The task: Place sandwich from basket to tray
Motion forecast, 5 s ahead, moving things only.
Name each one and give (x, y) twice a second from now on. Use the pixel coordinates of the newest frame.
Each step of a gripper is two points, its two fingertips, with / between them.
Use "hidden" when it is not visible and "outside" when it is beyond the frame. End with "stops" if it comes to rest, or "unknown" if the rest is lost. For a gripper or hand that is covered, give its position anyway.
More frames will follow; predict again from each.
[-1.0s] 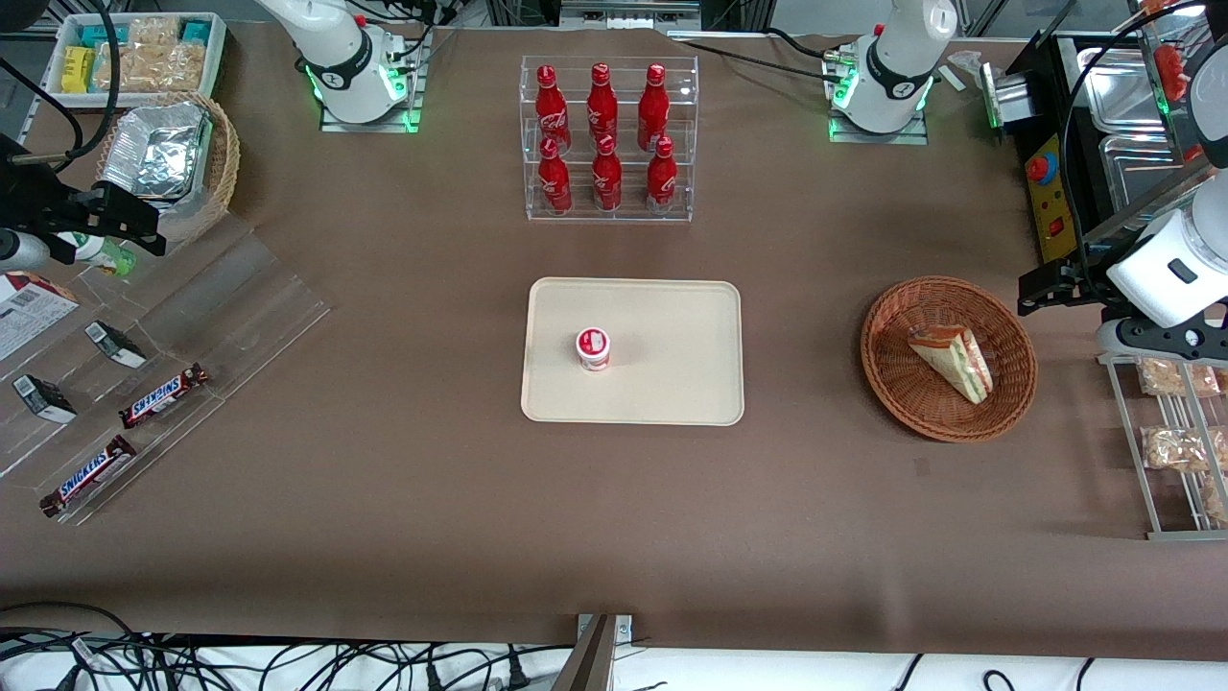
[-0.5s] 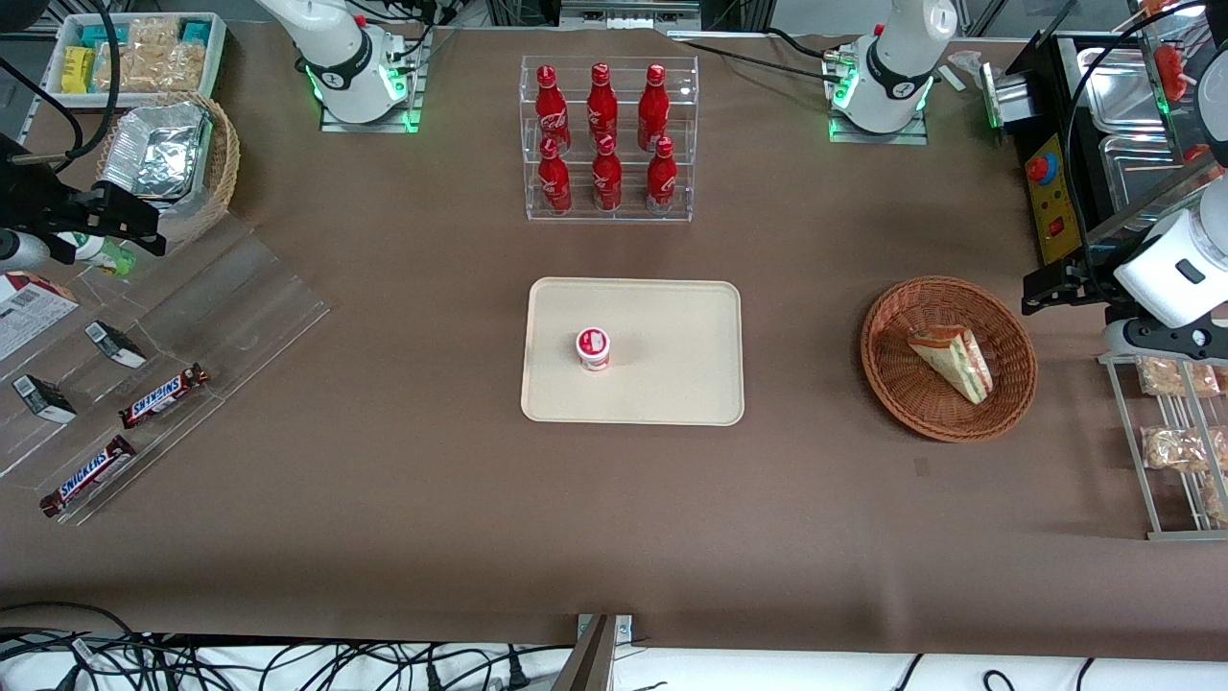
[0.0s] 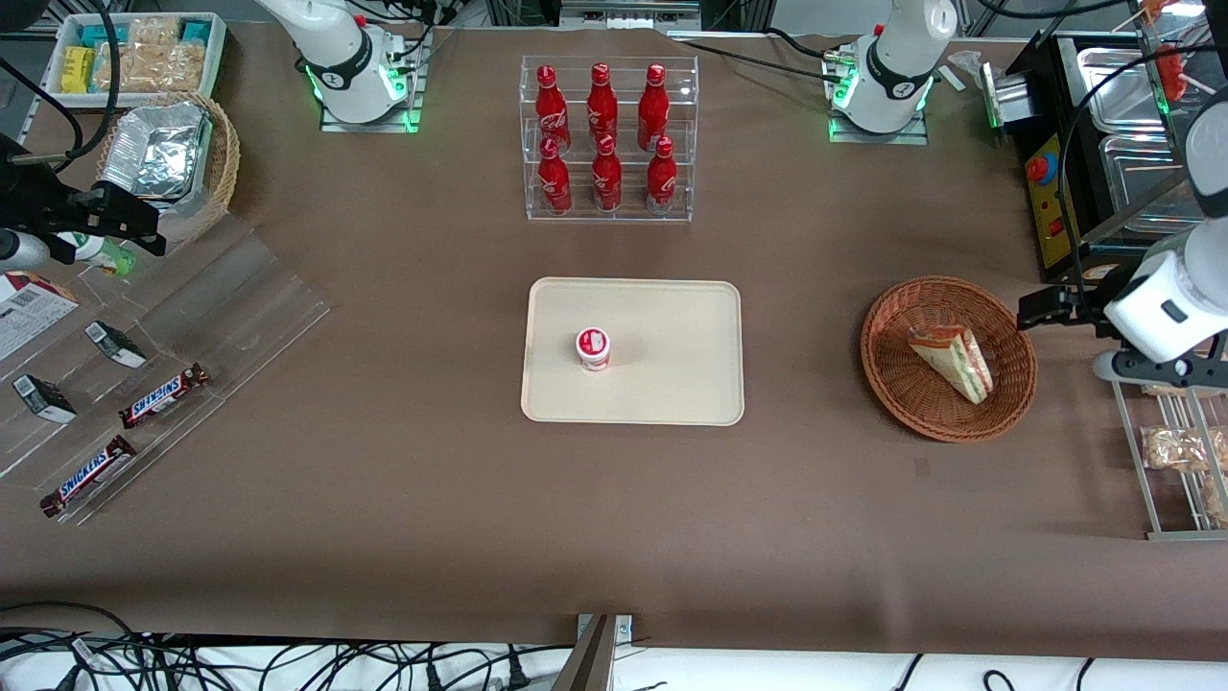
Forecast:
wrapped triangular sandwich: (956, 361) (956, 361) (956, 361) (956, 361) (956, 361) (956, 361) (956, 361) (957, 361) (942, 355) (908, 341) (868, 328)
gripper: (1021, 326)/(1094, 332) (991, 374)/(1052, 360) (989, 390)/(1035, 360) (971, 378)/(1003, 339) (954, 364)/(986, 325) (946, 364)/(978, 326) (949, 357)/(962, 339) (949, 355)/(959, 343) (966, 349)/(979, 337) (947, 327)/(964, 316) (864, 308)/(883, 300)

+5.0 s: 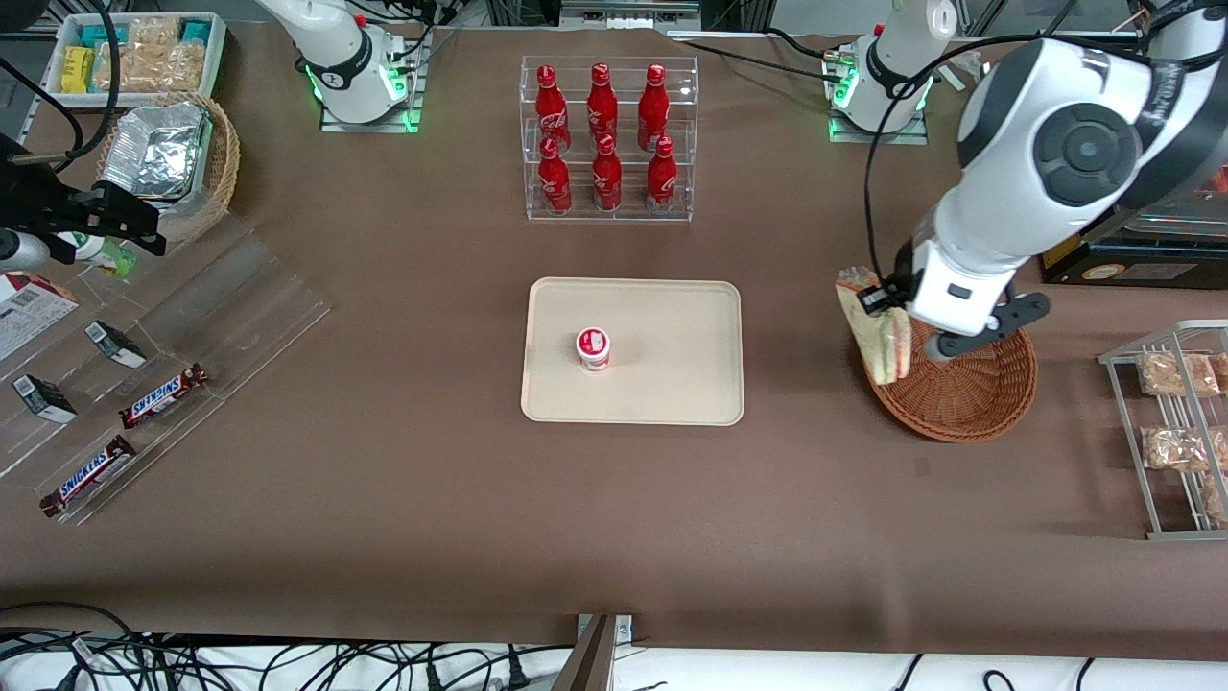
wrapped triangular sandwich: (877, 328) (789, 329) (720, 333) (700, 345) (681, 356) stops
gripper: (873, 309)/(892, 301) (764, 297)/(783, 293) (701, 309)/(718, 305) (670, 328)/(686, 325) (667, 334)/(683, 331) (672, 342)/(687, 339) (667, 344)/(682, 340) (664, 344)/(685, 339) (659, 345)/(689, 338) (648, 350)/(700, 337) (687, 346)/(745, 333)

